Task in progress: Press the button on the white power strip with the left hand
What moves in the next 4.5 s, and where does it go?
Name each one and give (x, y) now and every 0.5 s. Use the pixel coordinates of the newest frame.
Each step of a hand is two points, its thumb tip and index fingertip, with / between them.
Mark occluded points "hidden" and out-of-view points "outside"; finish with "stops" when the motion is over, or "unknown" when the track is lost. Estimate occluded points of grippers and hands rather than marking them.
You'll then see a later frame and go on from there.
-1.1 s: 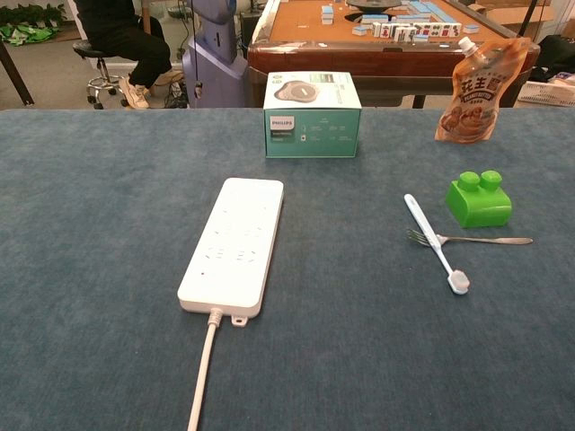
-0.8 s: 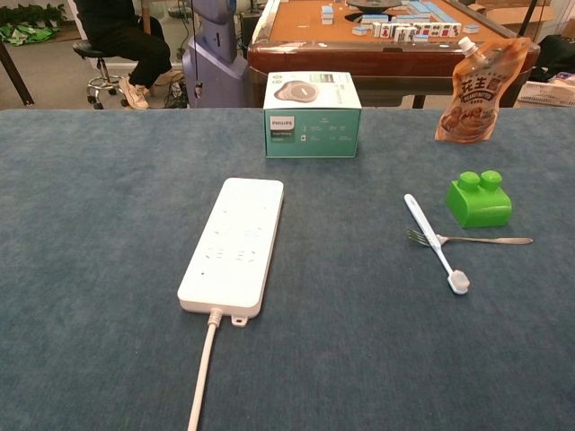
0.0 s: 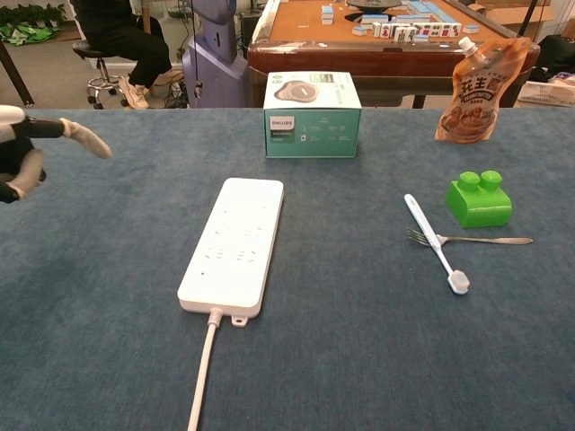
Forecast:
robot hand: (38, 152)/(109, 155) (125, 186)/(191, 197) (136, 225)/(200, 238) (160, 244)/(221, 254) (173, 256)/(232, 268) (179, 262)/(237, 275) (172, 267)/(230, 279) (171, 263)/(227, 274) (137, 223)/(194, 227) (85, 172)/(146, 164)

